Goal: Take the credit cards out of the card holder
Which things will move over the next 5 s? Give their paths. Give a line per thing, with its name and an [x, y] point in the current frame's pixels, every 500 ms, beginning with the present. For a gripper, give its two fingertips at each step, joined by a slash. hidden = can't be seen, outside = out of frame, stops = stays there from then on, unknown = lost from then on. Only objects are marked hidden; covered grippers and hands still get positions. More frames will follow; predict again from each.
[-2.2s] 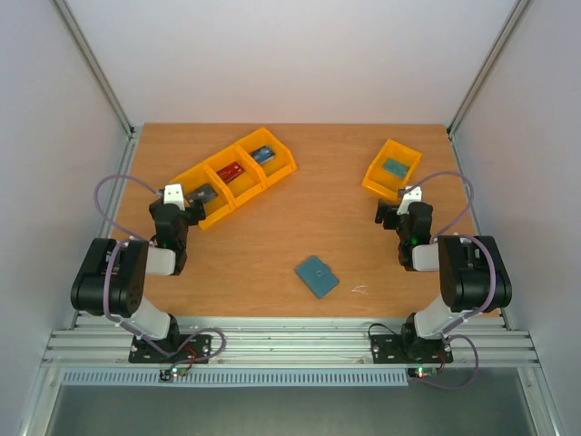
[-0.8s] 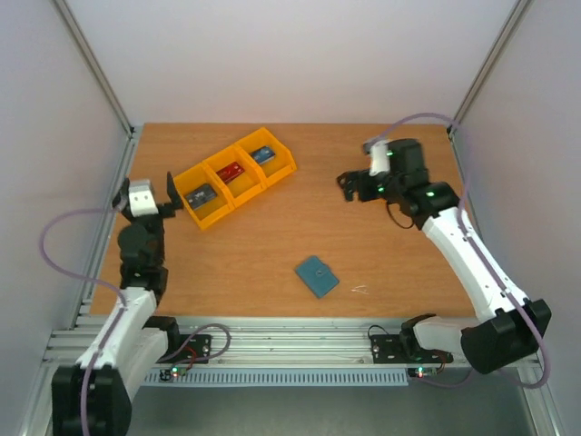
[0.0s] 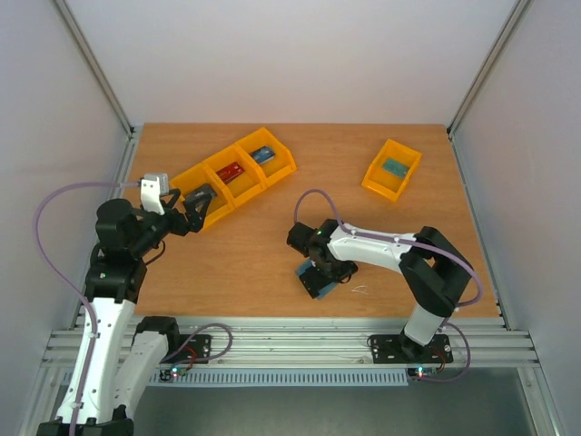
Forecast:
teal card holder: [317, 279] [314, 278] [308, 274] [299, 270] [298, 270] [291, 269] [291, 250] [281, 226] [263, 203] [252, 197] [247, 196]
robot's left gripper: [180, 190]/[210, 196] [193, 195]/[217, 201] [202, 195]/[223, 198] [224, 211]/[241, 214] [232, 234]/[252, 239] [231, 233]/[252, 239] [237, 230]/[255, 239] [245, 209]/[257, 230] [255, 195]/[258, 216] [250, 200]/[251, 202] [241, 195]/[243, 197]
robot's right gripper: [319, 297]/[339, 271] [317, 297]/[332, 277] [311, 276]/[321, 263] [304, 264]/[316, 254] [292, 263]/[302, 254] [292, 254]/[292, 254] [292, 234]/[292, 234] [284, 198]/[284, 198] [270, 186]/[270, 186] [285, 171]/[294, 158] [249, 194]/[258, 183]

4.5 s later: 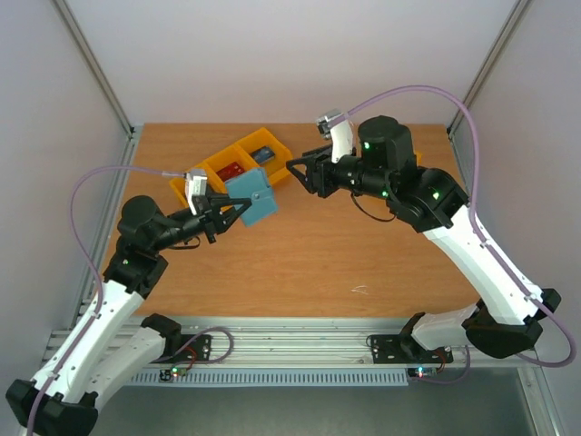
robot's right gripper: [288, 170]/[300, 155] [247, 193]/[256, 183] [247, 192]/[256, 182] [245, 197]/[256, 185] [248, 201]/[257, 192] [256, 207]/[263, 197] [243, 200]/[249, 190] [244, 192]/[251, 184] [246, 197]/[254, 190] [249, 189]/[249, 189] [308, 169]/[308, 169]

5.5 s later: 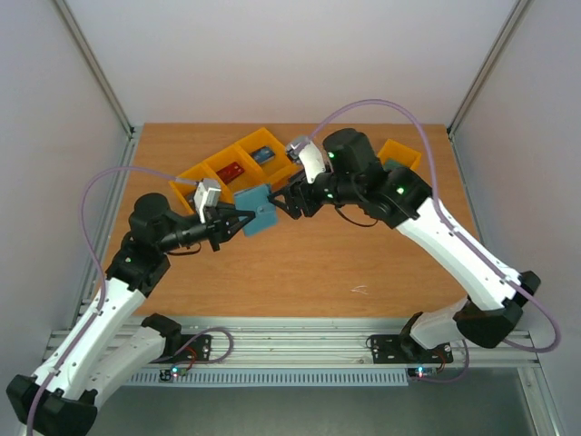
teal card holder: [256, 210] [258, 220] [258, 216] [249, 195] [235, 183] [235, 184] [237, 184] [242, 186] [254, 190] [254, 201] [259, 198]
robot's left gripper: [252, 211]/[254, 213] [255, 221]/[255, 225] [253, 223]/[253, 237] [245, 203]/[246, 206] [234, 197]/[236, 199] [233, 196]/[236, 198] [234, 197]/[237, 199] [237, 201]/[239, 202] [251, 203]/[252, 207] [250, 212]/[250, 216] [252, 220]/[251, 224]
robot's right gripper: [273, 203]/[286, 178] [261, 212]/[261, 206] [261, 213]/[260, 209] [273, 181]/[286, 161] [239, 180]/[253, 166] [239, 186]/[251, 173] [243, 182]/[247, 178] [266, 180]/[266, 180] [283, 207]/[290, 186] [282, 219]/[283, 192] [266, 222]/[264, 207]

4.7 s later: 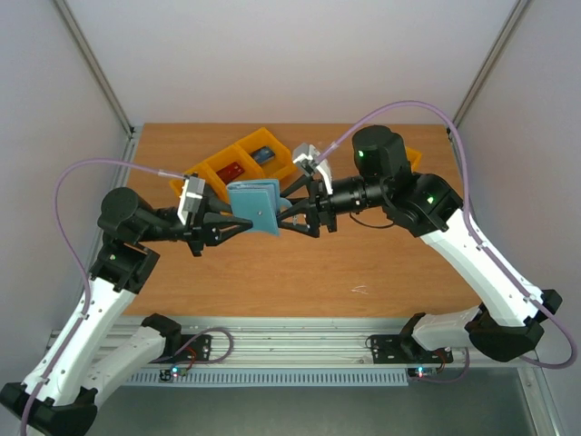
teal card holder: [254, 207] [264, 188] hidden [251, 182] [257, 186] [259, 193] [247, 198] [241, 201] stops
robot's left gripper: [251, 217]/[251, 221] [252, 203]/[252, 226] [233, 180]/[254, 204] [219, 174]/[245, 189] [222, 177]/[243, 196] [230, 183]/[246, 203] [228, 186]/[247, 197] [241, 194]/[246, 201] [243, 203]/[243, 203] stops
robot's right gripper: [276, 227]/[275, 198] [265, 207]/[266, 204] [269, 184]/[271, 182] [264, 190]/[266, 187] [282, 193]/[284, 190] [294, 186]/[296, 183] [281, 190]/[283, 187] [268, 205]/[269, 202] [268, 211]/[273, 192] [270, 209]/[276, 183] [261, 218]/[269, 187]

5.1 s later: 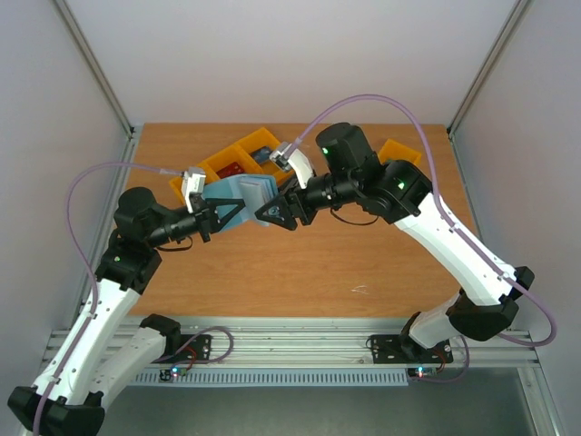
teal card holder: [241, 201] [242, 203] [242, 199] [242, 197] [243, 200] [242, 203] [252, 197] [272, 190] [277, 197] [247, 203] [247, 201]
robot's left gripper: [243, 201]/[243, 202] [244, 203]/[244, 203] [245, 202]/[245, 202] [240, 189]/[252, 209] [240, 196]/[243, 198] [243, 201]/[244, 202] [243, 202]/[244, 202] [194, 199]/[208, 199] [227, 202]/[249, 213] [224, 193]/[252, 213] [204, 187]/[236, 207]
robot's right gripper: [261, 220]/[268, 195] [268, 217]/[270, 206] [261, 207]/[263, 202] [255, 209]/[256, 206] [257, 209]/[258, 205] [271, 209]/[272, 204] [261, 207]/[262, 203] [320, 185]/[322, 183] [293, 202]/[295, 200] [254, 207]/[256, 206] [252, 205]/[254, 204]

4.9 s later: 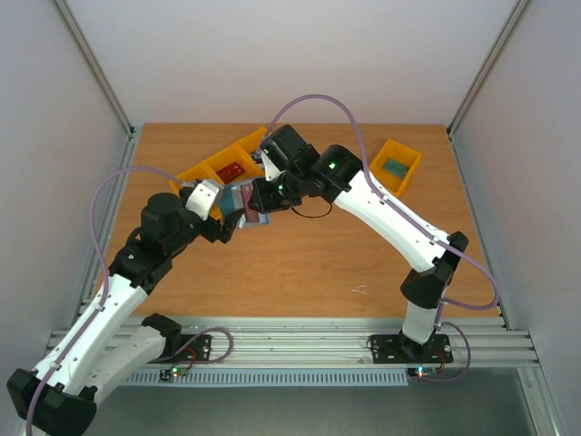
teal card holder: [244, 203] [256, 195] [265, 199] [255, 194] [256, 192] [272, 184] [268, 183] [262, 184] [260, 188] [255, 181] [263, 182]
robot's left gripper: [211, 189]/[242, 211] [176, 192]/[211, 203] [251, 192]/[259, 229] [267, 199]/[271, 209] [253, 204]/[258, 210] [234, 185]/[241, 190] [263, 190]/[267, 198] [258, 193]/[262, 195] [248, 189]/[254, 193] [247, 179]/[252, 188] [229, 177]/[238, 186]
robot's right gripper: [251, 207]/[253, 205] [271, 199]/[273, 197] [277, 201]/[279, 199] [265, 199]/[267, 197] [267, 198]/[269, 196] [287, 188]/[289, 186] [275, 187]/[277, 185] [268, 191]/[270, 189] [271, 195]/[273, 192] [274, 187]/[276, 184] [274, 179]/[276, 177]

